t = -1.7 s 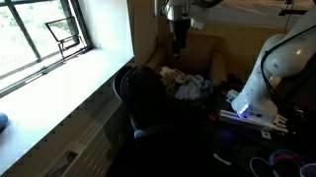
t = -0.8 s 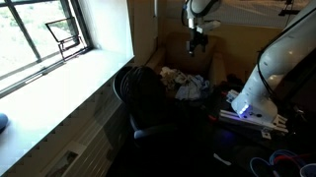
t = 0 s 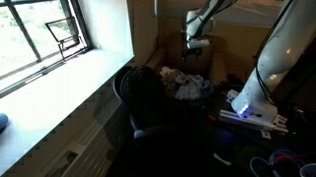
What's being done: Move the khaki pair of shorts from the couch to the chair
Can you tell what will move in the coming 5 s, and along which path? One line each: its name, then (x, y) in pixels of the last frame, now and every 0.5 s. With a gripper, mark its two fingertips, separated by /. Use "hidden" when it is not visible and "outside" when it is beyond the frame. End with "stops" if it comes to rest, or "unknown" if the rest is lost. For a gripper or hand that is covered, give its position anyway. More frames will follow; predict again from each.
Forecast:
gripper: (196, 60)/(185, 62) (191, 65)/(181, 66) (195, 69)/(185, 72) (187, 73)/(178, 73) (185, 74)/(176, 75) (187, 78)/(178, 80) (183, 80)/(178, 80) (175, 72)/(175, 72) (171, 54)/(169, 54) (184, 71)/(178, 72) (187, 77)/(180, 78)

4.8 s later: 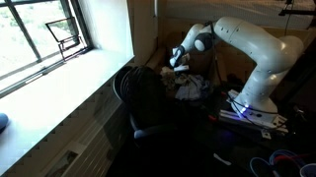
khaki shorts: (176, 79) (176, 79) (176, 80) (172, 72) (166, 59) (156, 38) (155, 26) (153, 28) (136, 35) (150, 41) (155, 60)
gripper: (187, 77)/(179, 78) (185, 78)/(181, 79) (181, 78)/(181, 78) (172, 61)/(171, 61) (165, 39)/(164, 39) (156, 17)/(156, 16) outside (156, 4)/(156, 4) outside (145, 5)/(144, 5) (151, 50)/(150, 50)

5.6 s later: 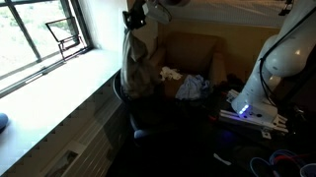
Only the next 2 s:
khaki shorts: (137, 69) (140, 77) (151, 93) (157, 108) (170, 123)
gripper: (126, 32)/(126, 32) (131, 40)/(131, 40) (140, 74)/(139, 74) (137, 73)/(133, 72) (144, 55)/(135, 55)

